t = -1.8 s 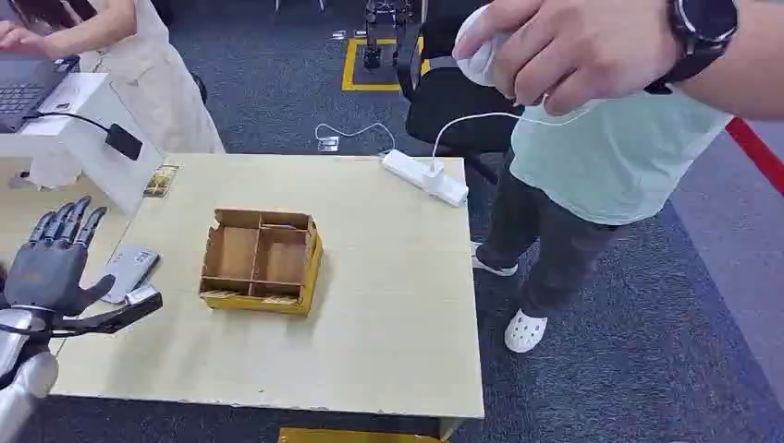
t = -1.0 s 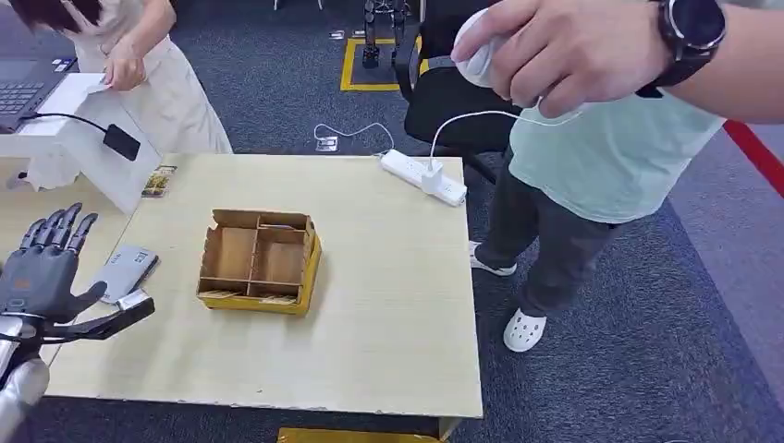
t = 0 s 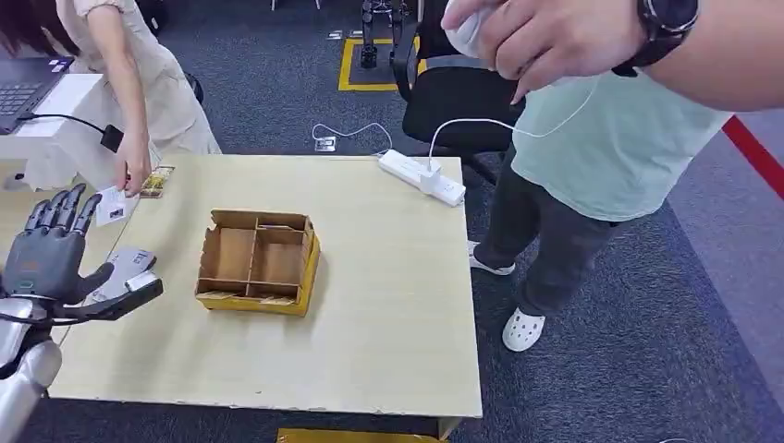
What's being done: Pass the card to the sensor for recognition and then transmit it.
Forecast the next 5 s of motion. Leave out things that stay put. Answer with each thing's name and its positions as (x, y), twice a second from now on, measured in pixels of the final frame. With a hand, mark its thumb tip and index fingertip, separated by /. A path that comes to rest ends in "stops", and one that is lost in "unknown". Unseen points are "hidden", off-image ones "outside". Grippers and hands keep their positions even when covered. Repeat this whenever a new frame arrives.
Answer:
white card: (114, 206) (117, 229) (119, 240) (119, 235) (119, 236) hidden (114, 280) (113, 285) (109, 294) (121, 279) (94, 227)
white handheld controller: (485, 27) (481, 38) (483, 45) (487, 61) (481, 105) (479, 152) (480, 175) (485, 188) (476, 173) (453, 73) (411, 33)
left robot hand: (110, 266)/(98, 196) (119, 262)/(104, 192) (118, 253)/(109, 206) (111, 241)/(112, 231) (109, 245)/(108, 235) (103, 256)/(100, 245) (114, 277)/(114, 266) (113, 282)/(111, 271) (111, 291)/(108, 280) (122, 282)/(119, 270) (97, 232)/(92, 221)
human hand (person in white dress) on the left: (121, 188)/(130, 196) (129, 211)/(136, 219) (133, 226)/(138, 234) (128, 202)/(131, 214) (94, 148)/(98, 162) (38, 113)/(49, 128) (40, 113)/(55, 129) (42, 114)/(55, 130) (45, 112)/(65, 131) (46, 111)/(67, 131) (61, 122)/(89, 141)
human hand (with wristwatch) on the right: (475, 0)/(445, 27) (471, 9)/(444, 44) (475, 15)/(450, 54) (480, 32)/(454, 71) (474, 79)/(446, 118) (472, 128)/(445, 167) (474, 152)/(448, 193) (478, 167)/(453, 210) (468, 152)/(444, 193) (444, 42)/(413, 85) (398, 7)/(366, 29)

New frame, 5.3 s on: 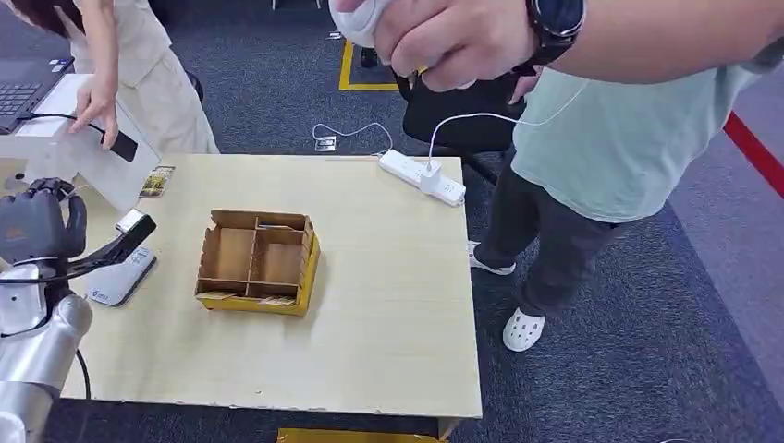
white card: (71, 191) (68, 181) (92, 134) (82, 121) (62, 119) (48, 116) (53, 108) (58, 100) stops
white handheld controller: (382, 21) (382, 7) hidden hidden hidden (582, 6) (564, 34) (546, 63) (533, 80) (525, 86) (521, 95)
left robot hand: (76, 197)/(70, 187) (72, 189)/(65, 179) (83, 187)/(86, 160) (107, 229)/(121, 185) (133, 281)/(157, 222) (159, 323)/(188, 253) (180, 325)/(199, 256) (201, 326)/(210, 260) (217, 328)/(219, 262) (221, 323)/(222, 262) (218, 311)/(220, 282)
human hand (person in white dress) on the left: (71, 130)/(105, 148) (70, 154)/(81, 176) (99, 121)/(107, 129) (87, 111)/(101, 119) (62, 111)/(84, 121) (44, 108)/(71, 121) (54, 96)/(76, 109) (64, 84)/(80, 97) (66, 78)/(81, 91) (62, 75)/(82, 92) (62, 71)/(83, 92)
human hand (with wristwatch) on the right: (368, 0)/(336, 7) (371, 0)/(342, 1) outside outside outside (566, 4)/(539, 13) (553, 24)/(525, 42) (540, 43)/(511, 72) (530, 56)/(500, 91) (522, 62)/(496, 98) (520, 72)/(494, 108)

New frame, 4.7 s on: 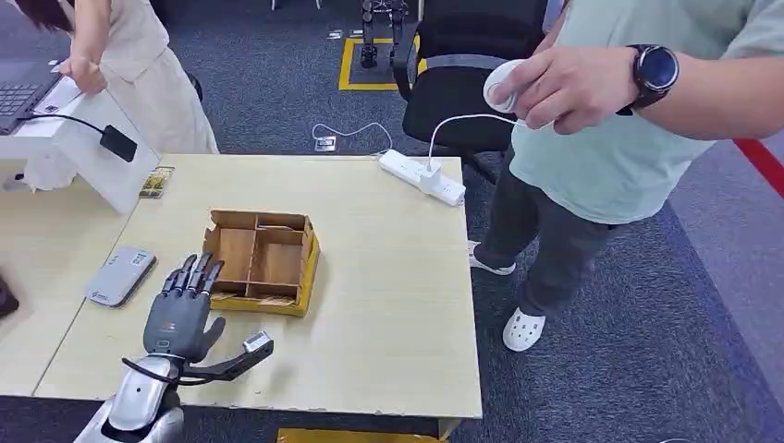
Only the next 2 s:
yellow cardboard box with dividers: (258, 262) (255, 266) (249, 266) (241, 259) (239, 257)
yellow patterned card: (217, 295) (214, 300) (213, 302) (142, 248) (96, 191)
left robot hand: (222, 319)/(222, 262) (216, 306)/(218, 296) (214, 307)/(214, 295) (139, 253)/(138, 242) (102, 193)/(99, 182)
human hand (person in white dress) on the left: (62, 72)/(83, 92) (61, 71)/(83, 92) (58, 71)/(81, 92) (86, 71)/(101, 87) (94, 106)/(118, 134)
human hand (with wristwatch) on the right: (518, 66)/(494, 102) (521, 76)/(495, 113) (587, 13)/(551, 21) outside outside

